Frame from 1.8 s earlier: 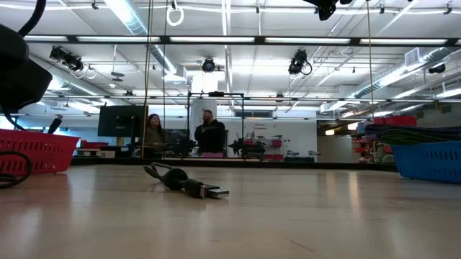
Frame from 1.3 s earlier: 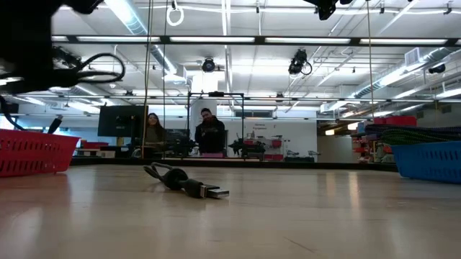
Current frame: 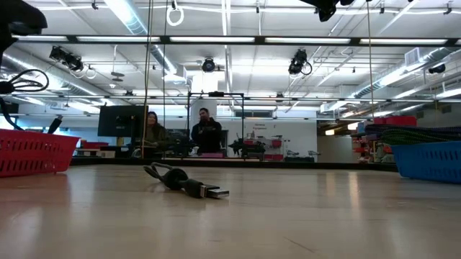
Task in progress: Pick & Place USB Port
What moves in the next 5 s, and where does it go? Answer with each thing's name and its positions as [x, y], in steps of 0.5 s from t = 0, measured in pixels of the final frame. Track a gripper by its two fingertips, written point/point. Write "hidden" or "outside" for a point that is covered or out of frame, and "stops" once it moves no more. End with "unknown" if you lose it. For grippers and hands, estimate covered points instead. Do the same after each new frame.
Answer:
black looped cable: [12, 85] [13, 108] hidden hidden hidden hidden hidden hidden hidden hidden hidden
black knotted USB cable: [185, 181] [185, 181] [185, 181] [185, 181] [187, 182] [191, 182] [194, 183] [193, 171] [170, 126] [58, 57] [17, 104]
robot's left gripper: outside outside outside [107, 53]/[107, 44] [172, 79]/[162, 77] [169, 140]/[155, 139] [169, 171]/[153, 174] [171, 178]/[170, 178] [141, 125]/[141, 125] [54, 59]/[54, 59] outside

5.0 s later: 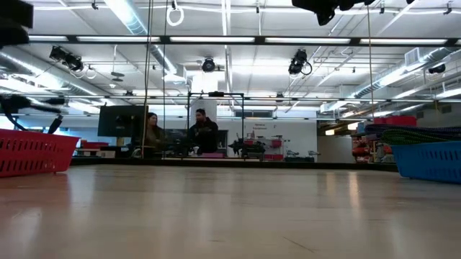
robot's left gripper: outside outside outside/[4, 127] [124, 31]/[131, 29] [166, 42]/[175, 45] [245, 50]/[251, 46] [244, 51]/[251, 44] [216, 46]/[220, 38] [169, 45]/[170, 36] [141, 71]/[140, 63] [124, 34]/[121, 22]
robot's right gripper: outside/[293, 4] outside/[293, 4] outside/[293, 3] outside/[289, 4] [286, 38]/[282, 44] [285, 62]/[281, 68] [282, 62]/[280, 70] [302, 35]/[300, 43] [351, 9]/[345, 18] [372, 13]/[364, 22] [376, 6]/[368, 15]

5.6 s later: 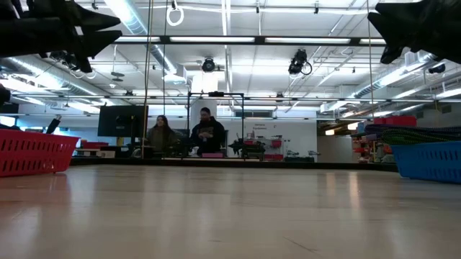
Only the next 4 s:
robot's left gripper: [122, 32]/[120, 21] [123, 37]/[122, 27] [123, 37]/[122, 28] [130, 62]/[129, 54] [127, 65]/[121, 57] stops
robot's right gripper: [374, 10]/[367, 18] [363, 36]/[358, 42] [360, 66]/[355, 71] stops

